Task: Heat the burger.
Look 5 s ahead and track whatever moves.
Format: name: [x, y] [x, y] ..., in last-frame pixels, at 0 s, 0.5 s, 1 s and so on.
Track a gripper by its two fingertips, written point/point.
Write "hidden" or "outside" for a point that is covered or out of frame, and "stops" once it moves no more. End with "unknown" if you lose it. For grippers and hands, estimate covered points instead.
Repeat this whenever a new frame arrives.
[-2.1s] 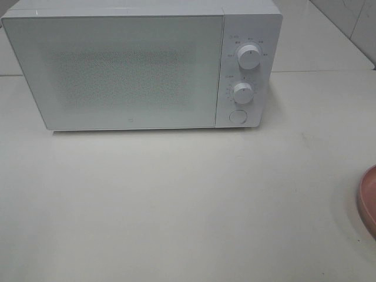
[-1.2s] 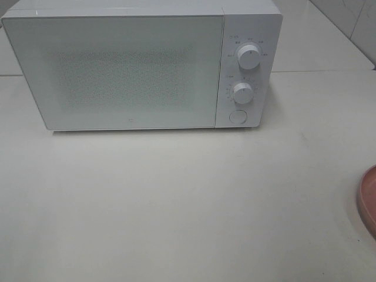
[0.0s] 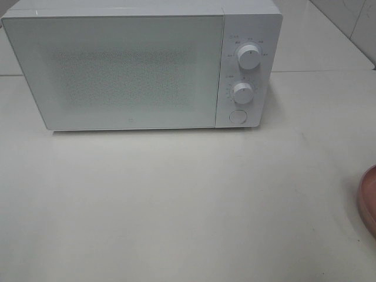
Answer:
right gripper: outside [351, 63]/[356, 62] [338, 67]/[346, 65] [315, 80]/[323, 78] [288, 96]/[296, 95] [262, 112]/[270, 112] [258, 120]/[263, 122] [267, 123]/[270, 127] [269, 124]/[271, 131] [256, 133]/[258, 140] [246, 126]/[247, 132]

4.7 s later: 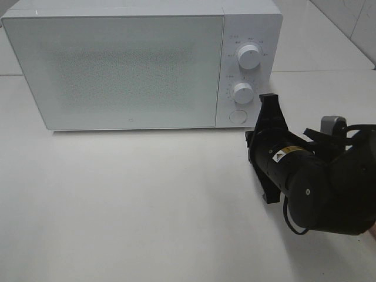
white microwave door: [120, 73] [120, 73] [120, 73] [120, 73] [120, 73] [120, 73] [120, 73] [116, 89] [96, 113] [58, 135] [48, 140]
right gripper: [248, 133]/[250, 140] [244, 120]/[246, 127] [240, 119]/[241, 125] [237, 116]/[238, 122] [237, 114]/[238, 120] [235, 113]/[236, 119] [236, 113]/[237, 119] [235, 114]/[236, 120] [234, 114]/[236, 120] [235, 113]/[236, 119] [227, 105]/[228, 111]

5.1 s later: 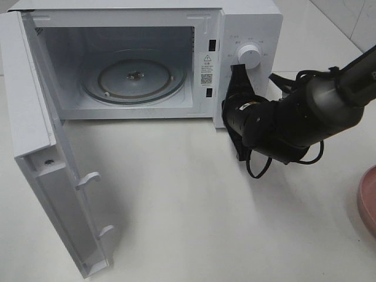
right gripper: [226, 103]/[227, 110] [221, 115]/[224, 120] [235, 136]/[242, 140] [286, 173]/[310, 168] [294, 184]/[317, 179] [324, 191]/[344, 185] [354, 197]/[371, 190] [351, 208]/[372, 203] [347, 217]/[371, 212] [351, 219]/[370, 213] [357, 218]/[367, 214]

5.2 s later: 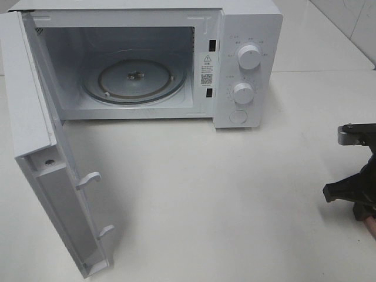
pink plate: [369, 201] [370, 202] [371, 203] [372, 205] [372, 209] [372, 211] hidden hidden [373, 172] [363, 166] [337, 164]
right gripper: [360, 217]/[366, 214] [365, 222]/[371, 218] [370, 226]/[375, 221] [369, 227]/[375, 222] [366, 229]/[372, 224] [364, 227]/[370, 220] [373, 204]/[375, 197] [375, 198]/[375, 190] [372, 206]/[374, 197] [355, 211]/[360, 201] [337, 214]/[339, 203]

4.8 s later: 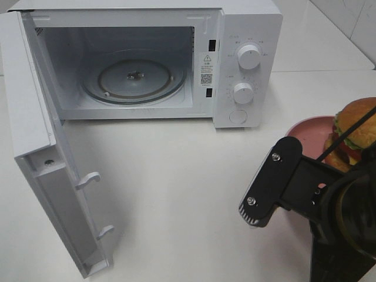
pink plate: [351, 164] [316, 162] [278, 155] [241, 153] [223, 149] [212, 152] [211, 162] [209, 152] [182, 139] [160, 131] [145, 122]
burger: [363, 139] [327, 136] [277, 123] [232, 119] [212, 113] [197, 120] [193, 133] [194, 122] [169, 109] [150, 102] [136, 94]
right gripper: [345, 215]/[348, 204] [324, 213]/[325, 202] [295, 203]/[295, 192] [270, 198]/[268, 186] [261, 189]/[258, 178] [256, 188]/[253, 177] [264, 188]/[261, 177] [265, 176]/[262, 166] [237, 160]/[234, 150] [212, 152]/[209, 142] [189, 141]/[186, 131]

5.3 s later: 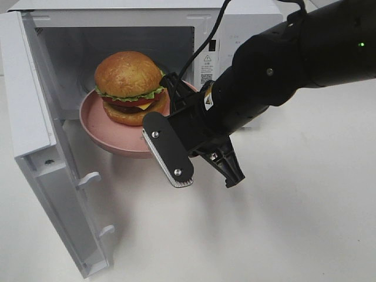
pink plate: [139, 115] [136, 111] [135, 107] [135, 96] [136, 82] [136, 73] [129, 66] [130, 75] stops
burger: [131, 88] [130, 84] [129, 82] [131, 70] [134, 55] [134, 47] [127, 45] [126, 51] stops
right gripper: [177, 132]/[175, 123] [168, 127]/[166, 118] [160, 123]/[158, 114] [156, 113]/[154, 105] [154, 101]/[152, 93] [150, 92]/[149, 85] [142, 87]/[141, 80] [140, 92]/[139, 85] [146, 102]/[142, 84] [152, 107]/[147, 83] [159, 115]/[153, 90]

